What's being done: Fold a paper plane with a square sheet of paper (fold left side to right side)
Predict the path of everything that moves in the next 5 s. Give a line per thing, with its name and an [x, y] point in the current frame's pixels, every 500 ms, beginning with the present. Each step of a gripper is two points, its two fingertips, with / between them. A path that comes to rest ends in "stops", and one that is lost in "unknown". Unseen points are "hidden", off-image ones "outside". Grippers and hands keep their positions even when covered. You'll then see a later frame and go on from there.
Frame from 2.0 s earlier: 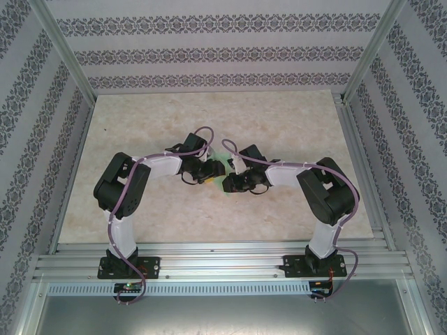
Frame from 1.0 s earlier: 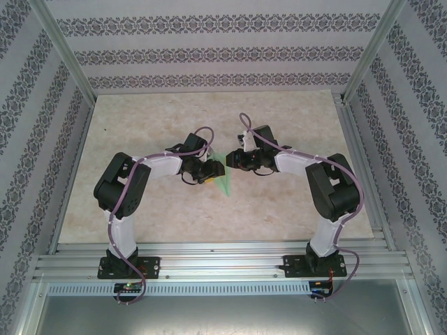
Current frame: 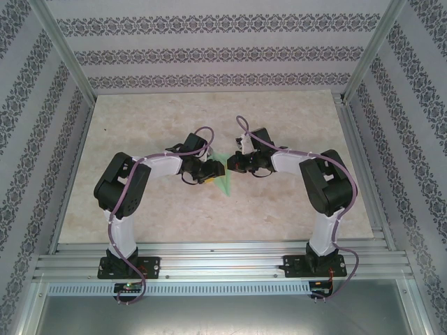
robot's left gripper: [213, 180]/[223, 175] [213, 180]/[223, 176] [213, 180]/[223, 176] [214, 180]/[224, 176] [214, 180]/[224, 175] [214, 180]/[224, 175] [214, 180]/[224, 175] [214, 180]/[224, 176] [214, 180]/[224, 176] [214, 179]/[223, 176] [224, 177]/[227, 175]

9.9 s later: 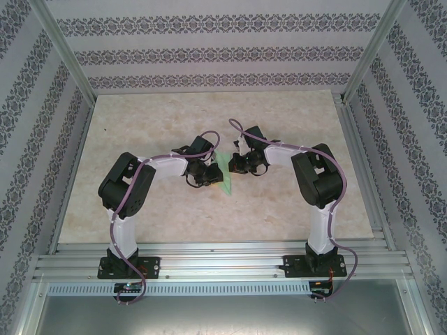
robot's left gripper: [218, 183]/[221, 182] [218, 182]/[223, 181] [223, 176]/[226, 175] [225, 180]/[228, 179] [226, 181]/[228, 180] stops
robot's right gripper: [229, 171]/[229, 171] [229, 171]/[229, 171] [229, 171]/[229, 171] [229, 171]/[229, 171] [232, 168]/[234, 168] [232, 191]/[232, 191] [226, 191]/[226, 191] [227, 191]/[227, 191] [228, 192]/[228, 192] [231, 196]/[231, 196] [228, 193]/[228, 193]

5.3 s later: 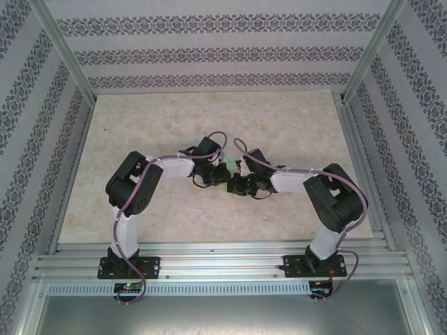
robot's left gripper: [227, 183]/[229, 182] [227, 182]/[230, 181] [224, 175]/[227, 174] [212, 161]/[217, 159] [197, 149]/[201, 148] [226, 166]/[229, 166] [225, 165]/[228, 164] stops
robot's right gripper: [227, 191]/[227, 191] [230, 192]/[230, 192] [230, 193]/[230, 193] [230, 193]/[230, 193] [230, 194]/[230, 194] [231, 194]/[231, 194] [232, 195]/[232, 195] [224, 181]/[224, 181] [227, 186]/[227, 186] [234, 198]/[234, 198] [244, 197]/[248, 198]

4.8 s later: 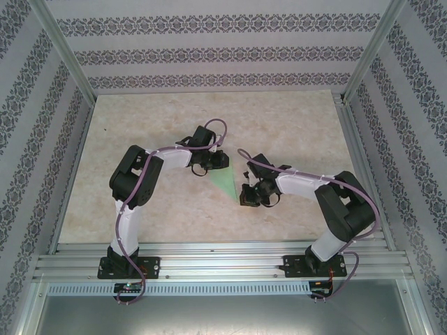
green folded paper: [223, 174] [223, 174] [223, 174] [223, 174] [226, 168] [230, 142] [230, 138] [236, 138] [236, 161] [236, 174] [235, 178]
robot's left gripper: [224, 165]/[228, 165] [213, 145]/[222, 142] [210, 171]/[218, 166] [218, 169]/[224, 165] [225, 162]/[226, 162] [228, 128]/[228, 128] [229, 126]/[229, 125] [224, 129]/[228, 127] [152, 132]/[169, 123] [139, 161]/[155, 149] [161, 169]/[175, 159]
robot's right gripper: [242, 204]/[242, 204] [237, 180]/[244, 181] [230, 171]/[237, 172] [233, 173]/[241, 174] [244, 176]/[253, 180] [240, 161]/[248, 167] [232, 161]/[234, 164] [237, 165]/[237, 165] [251, 177]/[251, 177] [243, 189]/[244, 188] [221, 195]/[237, 183]

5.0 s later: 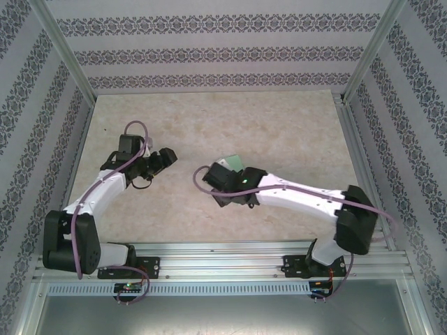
robot's left gripper: [162, 169]/[175, 159] [214, 171]/[225, 166] [227, 169]/[228, 168] [229, 171]/[229, 171] [230, 171]/[230, 171] [230, 171]/[230, 171] [206, 161]/[218, 162] [223, 196]/[236, 202] [227, 195]/[240, 203] [227, 199]/[235, 203] [230, 201]/[234, 203]
robot's right gripper: [221, 194]/[238, 182] [250, 167]/[268, 170] [255, 171]/[265, 176] [244, 165]/[252, 168] [241, 167]/[246, 170] [243, 170]/[243, 170] [245, 170]/[245, 170] [248, 172]/[248, 172] [248, 174]/[248, 174] [248, 175]/[248, 175] [251, 171]/[255, 174]

